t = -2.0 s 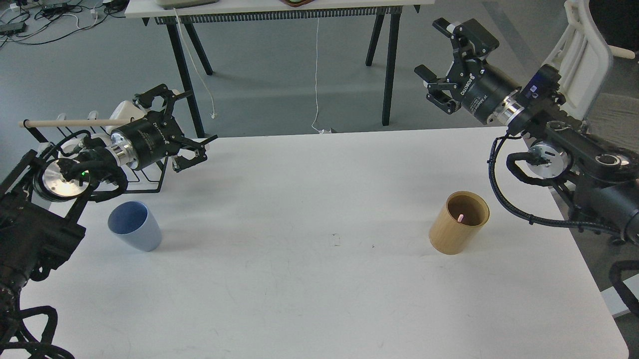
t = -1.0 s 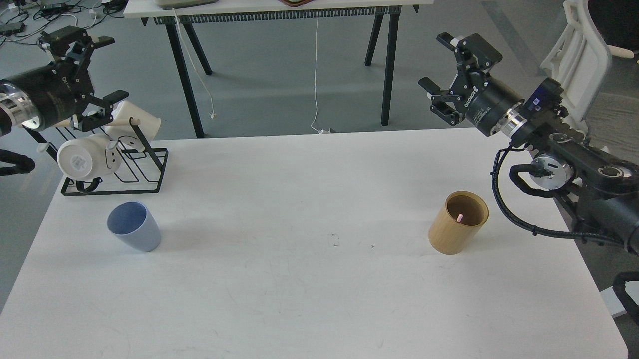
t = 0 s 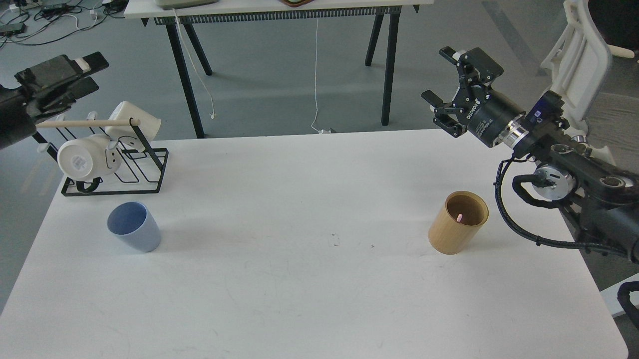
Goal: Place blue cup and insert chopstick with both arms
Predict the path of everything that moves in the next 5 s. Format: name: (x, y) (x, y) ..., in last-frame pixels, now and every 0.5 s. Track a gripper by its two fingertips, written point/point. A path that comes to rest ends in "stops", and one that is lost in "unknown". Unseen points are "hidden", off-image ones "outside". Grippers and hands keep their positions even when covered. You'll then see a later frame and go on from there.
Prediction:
blue cup: (135, 226) (135, 226) (135, 226) (135, 226) (134, 227) (131, 231) (136, 224) (232, 206) (367, 209) (367, 224) (365, 239)
robot's left gripper: (103, 62)/(92, 84) (125, 192)/(91, 185) (119, 221)/(84, 213) (122, 216)/(88, 213) (126, 215)/(104, 214) (119, 226)/(102, 224) (113, 218)/(113, 218) (223, 181)/(223, 181) (355, 185)/(355, 185) (363, 221)/(363, 220) (360, 223)/(359, 220)
robot's right gripper: (442, 53)/(425, 93) (442, 53)/(425, 93) (441, 56)/(425, 95) (441, 61)/(425, 100) (442, 65)/(426, 104) (441, 69)/(424, 108) (441, 74)/(425, 111) (472, 57)/(452, 96) (551, 20)/(517, 60) stops

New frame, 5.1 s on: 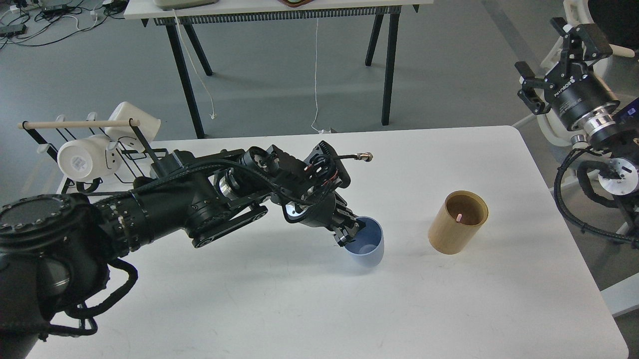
robot's left gripper: (360, 223)/(359, 220) (358, 226)/(355, 219) (346, 214)/(330, 188) (359, 120)/(333, 118) (265, 18)/(265, 50) (266, 39)/(266, 69) (270, 48)/(270, 77) (269, 59)/(269, 88) (269, 62)/(269, 90) (268, 67)/(269, 96) (268, 70)/(268, 98)
robot's right gripper: (554, 22)/(520, 62) (552, 22)/(519, 62) (552, 20)/(519, 60) (550, 9)/(520, 52) (535, 85)/(547, 108) (547, 183)/(580, 160) (513, 231)/(537, 196) (462, 233)/(482, 203) (445, 230)/(458, 209) (443, 221)/(451, 210) (454, 213)/(458, 208)

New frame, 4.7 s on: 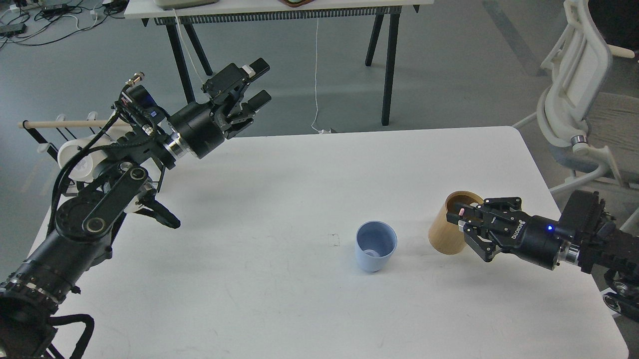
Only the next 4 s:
pink chopstick: (455, 227) (459, 217) (471, 208) (453, 196) (428, 182) (406, 185) (395, 213) (394, 231) (400, 243)
robot's left gripper: (268, 68)/(268, 97) (267, 71)/(267, 99) (271, 77)/(270, 105) (276, 79)/(275, 107) (269, 96)/(267, 123) (262, 106)/(261, 133) (263, 108)/(262, 135) (263, 111)/(262, 137) (264, 102)/(265, 130)
robot's right gripper: (448, 217)/(453, 210) (455, 210)/(459, 206) (470, 200)/(470, 200) (494, 165)/(494, 165) (473, 135)/(473, 135) (404, 175)/(404, 175) (396, 204)/(402, 193) (391, 213)/(410, 182) (439, 74)/(450, 90)

